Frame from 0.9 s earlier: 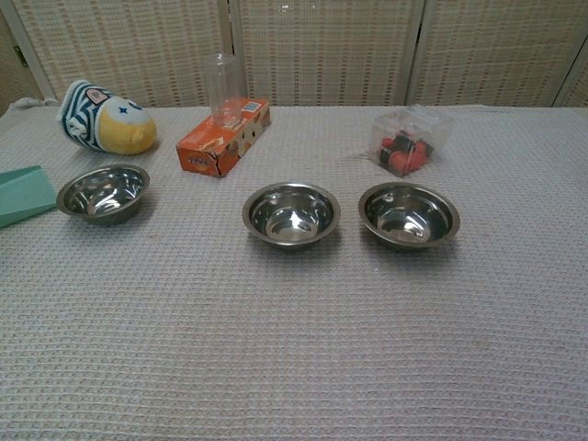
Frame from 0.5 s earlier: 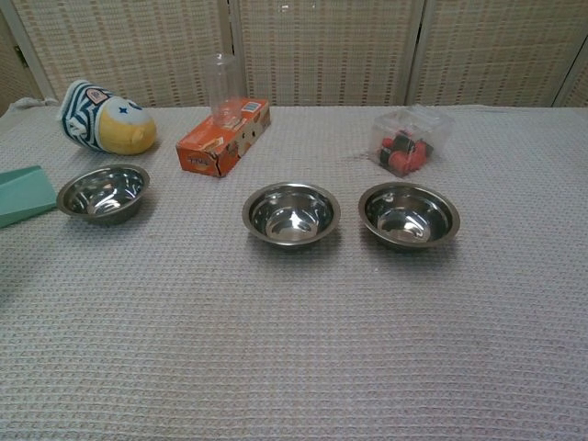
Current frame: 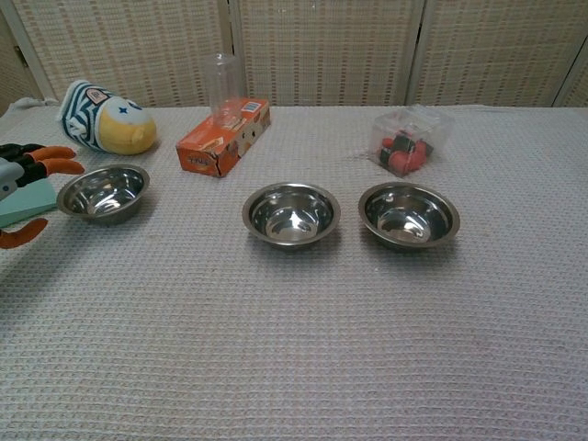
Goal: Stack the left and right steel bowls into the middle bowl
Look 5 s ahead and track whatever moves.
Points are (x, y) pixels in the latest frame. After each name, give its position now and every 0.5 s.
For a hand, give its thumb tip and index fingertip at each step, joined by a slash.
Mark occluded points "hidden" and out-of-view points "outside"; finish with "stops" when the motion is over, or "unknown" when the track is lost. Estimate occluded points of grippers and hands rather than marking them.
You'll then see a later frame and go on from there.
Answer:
steel bowl: (104, 195) (104, 195) (107, 192) (138, 163) (239, 163) (287, 200) (290, 210) stops
steel bowl: (409, 217) (409, 217) (409, 217) (409, 217) (409, 217) (409, 217) (409, 217) (409, 217) (409, 217) (409, 217) (401, 172)
left robot hand: (45, 221)/(82, 170) (67, 222)/(93, 196) (87, 210)/(91, 202) (110, 168)/(113, 157) (208, 166)/(211, 156) (254, 206)/(261, 197) (241, 225)/(273, 174) (142, 218)/(184, 148) outside outside outside
right robot hand: outside outside outside outside outside outside outside outside (474, 240)/(437, 191) (442, 249)/(431, 231) (415, 213)/(414, 202)

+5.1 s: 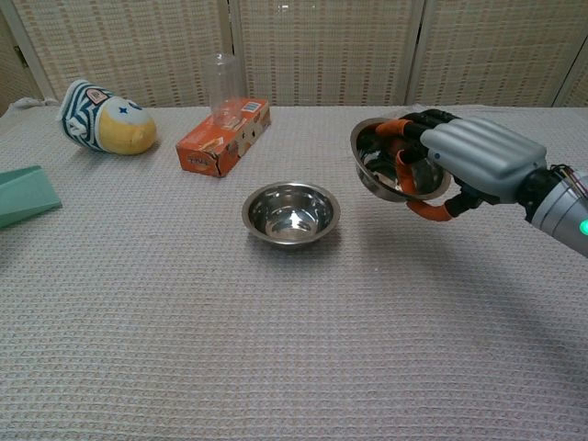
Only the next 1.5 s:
steel bowl: (400, 161) (300, 165) (291, 212) (291, 212)
right robot hand: (410, 203)/(410, 193) (315, 204)/(314, 194) (346, 239)/(288, 163) outside

